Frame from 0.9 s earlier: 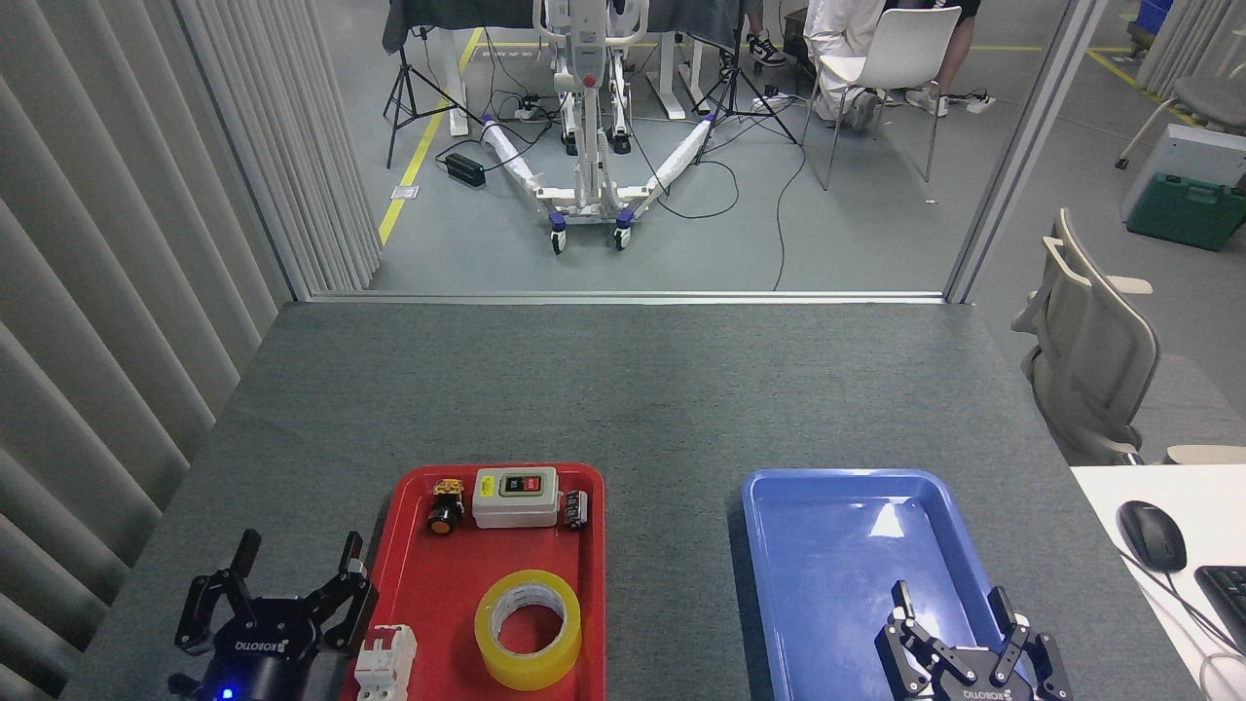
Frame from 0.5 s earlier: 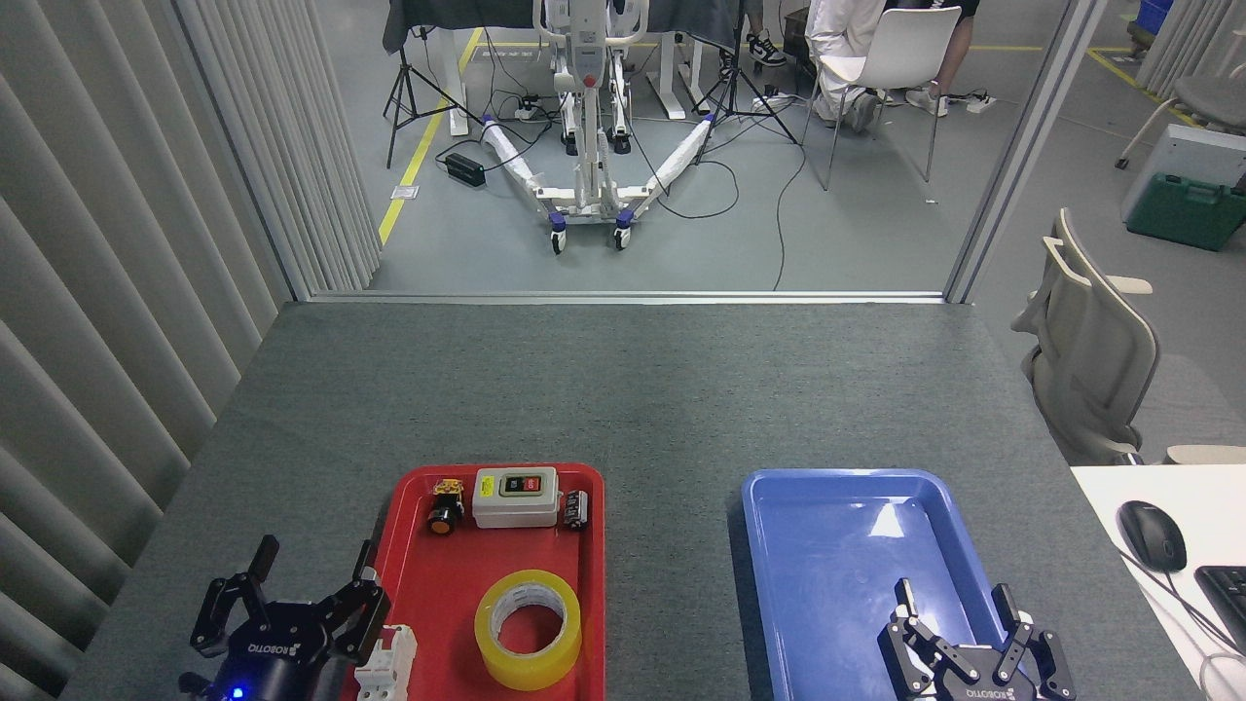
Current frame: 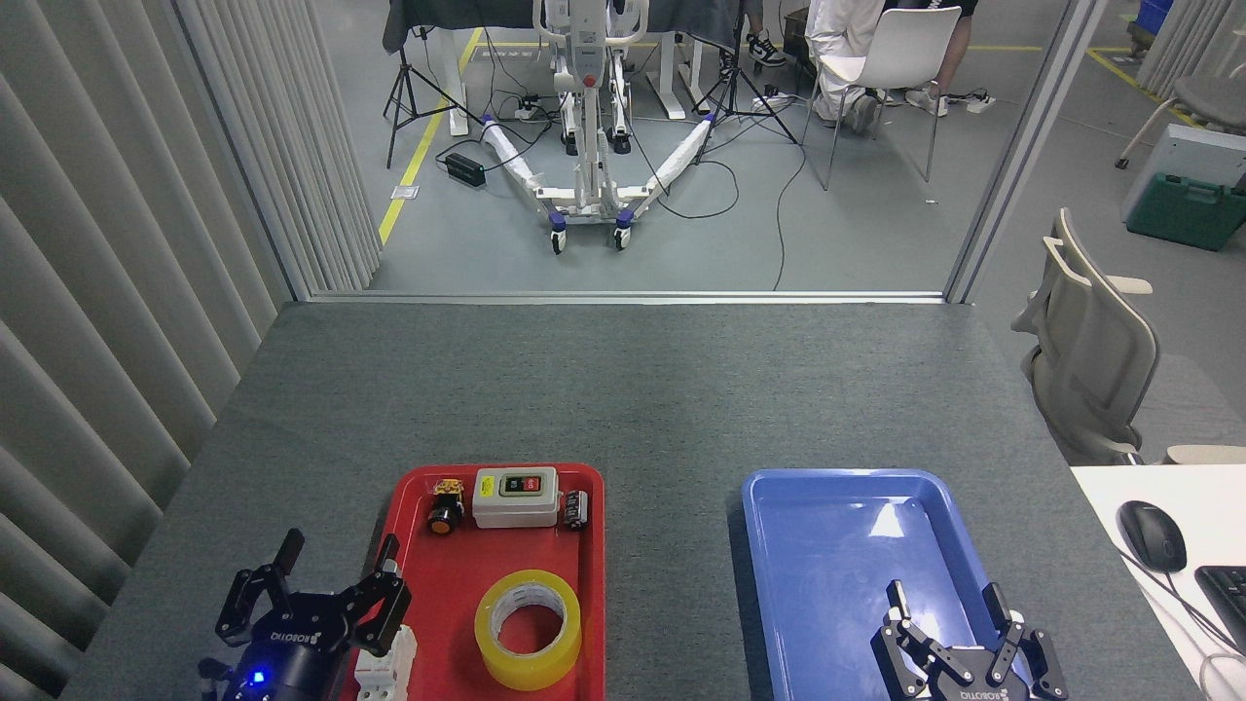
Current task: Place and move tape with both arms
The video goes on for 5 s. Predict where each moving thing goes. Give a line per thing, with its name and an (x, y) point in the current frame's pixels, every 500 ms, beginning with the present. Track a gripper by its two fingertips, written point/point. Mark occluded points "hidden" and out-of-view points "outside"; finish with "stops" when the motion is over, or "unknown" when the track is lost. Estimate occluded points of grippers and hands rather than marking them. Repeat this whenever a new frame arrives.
yellow tape roll: (528, 629) (528, 629) (528, 629) (528, 629) (528, 629) (522, 626) (539, 597) (618, 538) (668, 534) (679, 556) (691, 591)
robot's left gripper: (299, 529)/(387, 533) (341, 516)/(420, 519) (406, 558)/(481, 575) (429, 591)/(503, 608) (449, 592)/(521, 607) (485, 611)/(489, 612) (512, 574)/(512, 574) (628, 533)/(628, 533) (688, 531)/(688, 531) (686, 539)/(686, 539) (701, 582)/(701, 582)
robot's right gripper: (984, 583)/(895, 582) (984, 580)/(895, 580) (980, 578)/(891, 579) (971, 579)/(883, 581) (972, 571)/(884, 573) (975, 569)/(887, 571) (983, 569)/(894, 571) (979, 567)/(891, 571) (954, 560)/(869, 574) (899, 574)/(836, 642) (799, 598)/(745, 692)

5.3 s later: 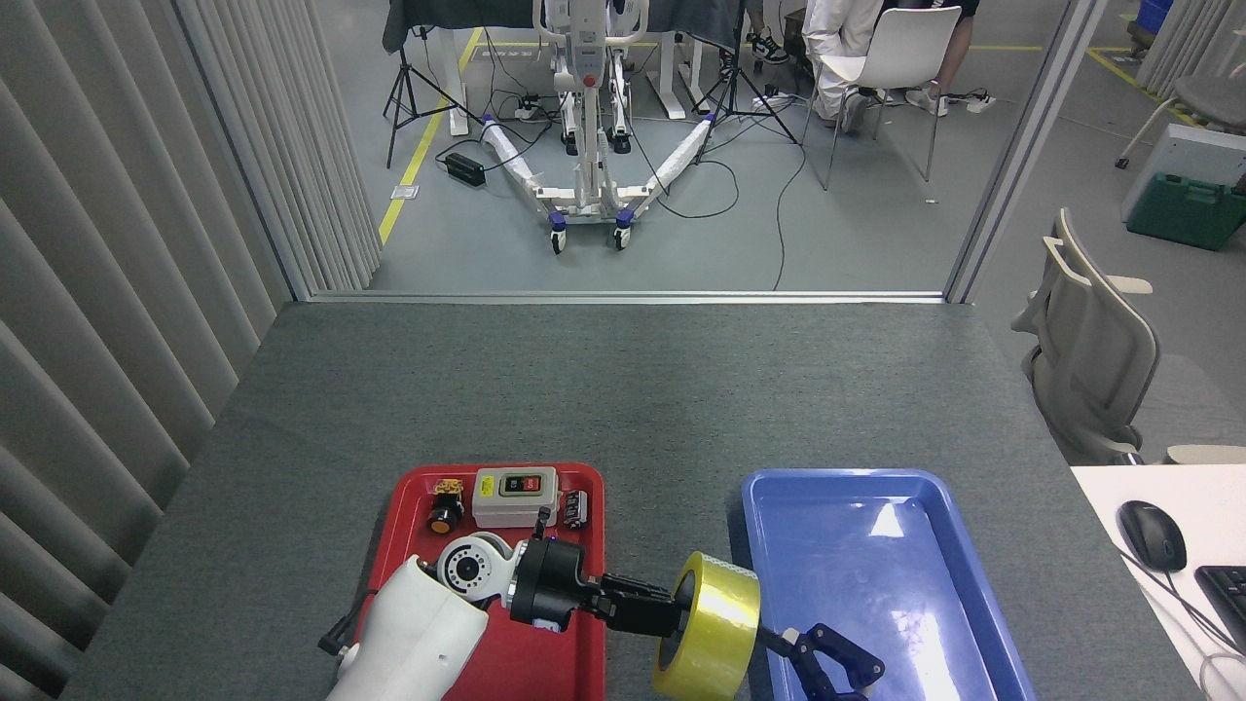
yellow tape roll: (707, 627) (724, 627) (736, 623) (828, 590) (922, 569) (926, 610) (910, 626) stops
robot's left gripper: (715, 616)/(715, 616) (723, 618)/(733, 632) (698, 584)/(705, 608) (459, 470)/(490, 450) (318, 509)/(401, 508) (258, 513)/(344, 507) (256, 523)/(343, 518) (259, 528)/(347, 524) (266, 540)/(351, 534) (270, 547)/(355, 540) (278, 541)/(363, 536)
robot's right gripper: (732, 633)/(701, 693) (703, 672)/(700, 677) (705, 671)/(703, 673) (841, 572)/(841, 572) (879, 577)/(879, 577) (907, 611)/(878, 609) (938, 614)/(859, 606) (1018, 524)/(924, 523) (1018, 552)/(924, 548) stops

